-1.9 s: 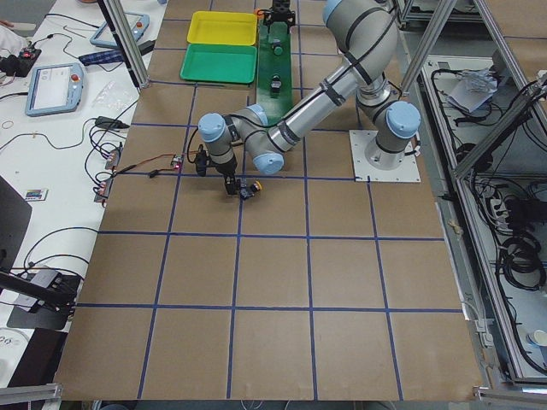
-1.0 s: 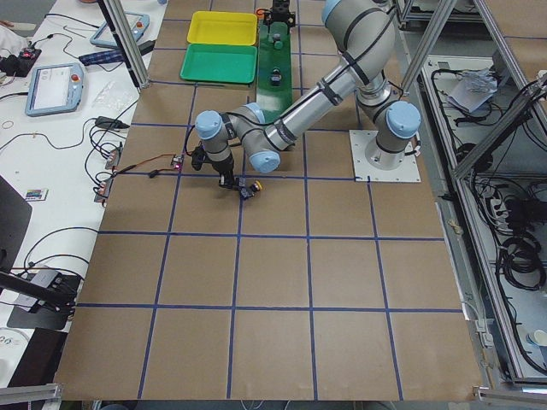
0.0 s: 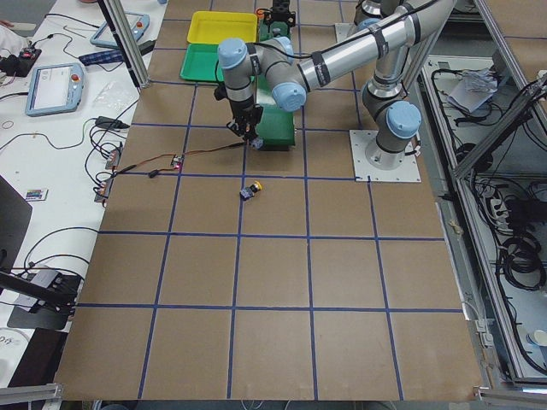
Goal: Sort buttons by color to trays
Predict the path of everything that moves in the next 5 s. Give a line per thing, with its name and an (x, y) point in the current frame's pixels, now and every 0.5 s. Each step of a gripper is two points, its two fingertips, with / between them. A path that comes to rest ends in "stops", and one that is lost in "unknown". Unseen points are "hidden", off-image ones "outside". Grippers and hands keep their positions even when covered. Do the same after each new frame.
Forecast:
green push button: (277, 35) hidden hidden hidden (242, 31) (232, 50) (223, 66) stops
green push button: hidden hidden hidden hidden hidden hidden (275, 53) (275, 50) (275, 47) (275, 44) (275, 40)
yellow push button: (254, 140) (264, 119) (269, 111) (271, 111) (273, 111) (273, 108) (273, 105) (273, 101) (273, 97) (273, 94) (273, 90)
robot's left gripper: (246, 140)/(253, 135) (262, 118)/(270, 116) (265, 109)/(273, 109) (271, 111)/(278, 112) (263, 107)/(278, 109) (247, 110)/(269, 111) (237, 150)/(261, 153) (227, 180)/(251, 186) (228, 187)/(250, 193) (227, 188)/(250, 194) (234, 186)/(256, 192)
robot's right gripper: (288, 35)/(271, 33) (288, 35)/(271, 34) (282, 36)/(275, 35) (272, 30)/(264, 29) (244, 37)/(236, 36) (228, 56)/(219, 55) (231, 59)/(214, 55) (238, 46)/(220, 43) (260, 26)/(242, 25) (280, 24)/(263, 23) (288, 31)/(271, 31)

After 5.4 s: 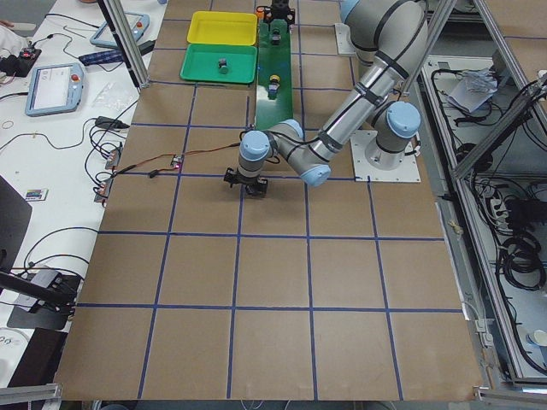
green push button: (275, 38) (275, 35) (274, 32) (261, 36) (248, 41) (240, 49) (236, 59) stops
yellow push button: (273, 87) (273, 82) (273, 78) (273, 74) (273, 71) (273, 67) (273, 64) (273, 61) (273, 57) (274, 54) (274, 50)
yellow push button: (255, 188) (255, 187) (256, 186) (255, 186) (254, 186) (253, 185) (250, 183) (252, 172) (255, 155) (261, 136) (268, 122)
robot's left gripper: (233, 186)/(256, 192) (236, 182)/(259, 189) (245, 179)/(267, 186) (245, 184)/(267, 191) (244, 181)/(266, 188) (244, 180)/(262, 186) (245, 180)/(256, 183) (244, 175)/(254, 178) (250, 157)/(261, 158) (256, 124)/(267, 125) (265, 121)/(276, 121)
robot's right gripper: (288, 32)/(271, 31) (288, 33)/(271, 32) (288, 33)/(272, 32) (282, 34)/(274, 33) (259, 37)/(251, 36) (242, 60)/(234, 58) (244, 56)/(229, 53) (256, 35)/(238, 32) (279, 26)/(261, 24) (286, 31)/(269, 29) (289, 34)/(271, 32)

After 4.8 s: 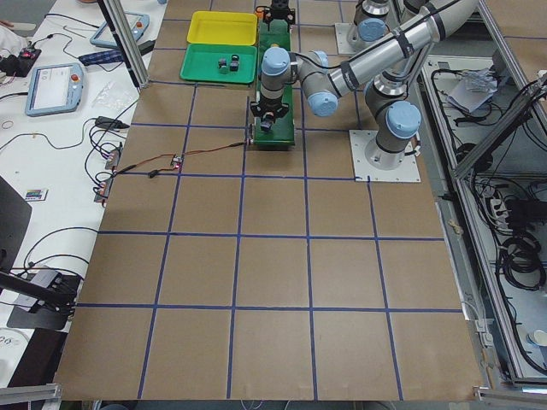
yellow push button: (267, 122) (272, 122) (277, 121) (277, 118) (277, 115) (277, 112) (277, 108) (277, 104) (277, 100) (277, 96) (277, 93)
robot's left gripper: (263, 121)/(274, 121) (269, 120)/(279, 120) (270, 121)/(285, 119) (259, 112)/(281, 110) (249, 102)/(268, 93) (253, 89)/(264, 72) (259, 76)/(265, 58) (264, 74)/(266, 56) (266, 74)/(267, 57) (269, 69)/(270, 51) (269, 67)/(269, 49)
robot's right gripper: (288, 33)/(271, 32) (289, 35)/(272, 34) (289, 35)/(272, 34) (289, 35)/(272, 34) (289, 35)/(272, 34) (289, 35)/(271, 34) (289, 35)/(271, 33) (288, 36)/(271, 34) (281, 36)/(273, 35) (256, 20)/(249, 19) (238, 16)/(231, 15)

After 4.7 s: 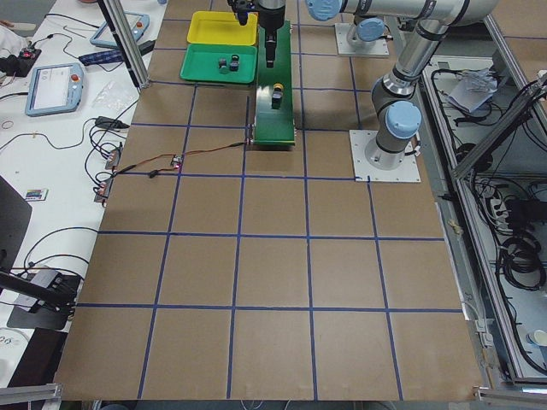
yellow push button: (277, 95) (277, 91) (277, 87) (277, 83) (277, 79) (277, 75) (277, 72) (277, 68) (277, 65) (277, 62) (277, 59)
robot's right gripper: (245, 17)/(237, 16) (238, 17)/(228, 15) (243, 15)/(225, 12) (258, 15)/(240, 13) (281, 16)/(263, 16) (284, 26)/(266, 26) (283, 34)/(266, 34) stops

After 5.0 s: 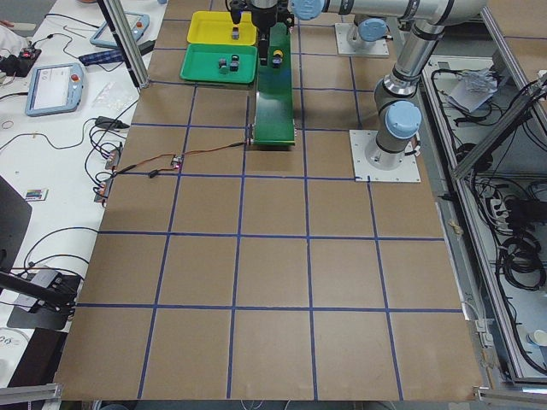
yellow push button: (277, 59) (277, 56) (277, 53) (277, 50) (277, 47) (277, 45) (277, 42) (277, 39) (277, 37) (277, 34) (276, 32)

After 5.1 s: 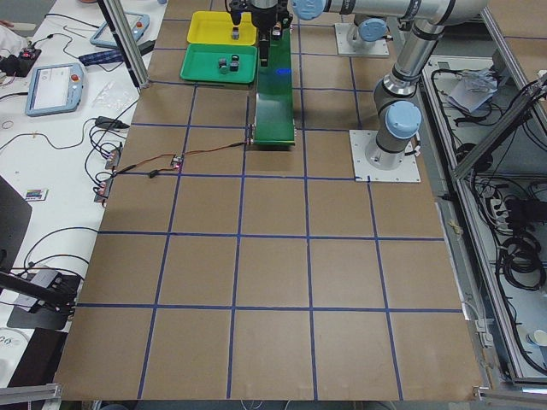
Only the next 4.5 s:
yellow push button: (276, 32) (252, 24) (228, 17) (222, 20) (221, 25) (220, 31) stops
robot's right gripper: (282, 36)/(273, 36) (262, 25)/(254, 24) (234, 19)/(226, 17) (225, 27)/(217, 25) (233, 22)/(216, 19) outside outside outside outside outside

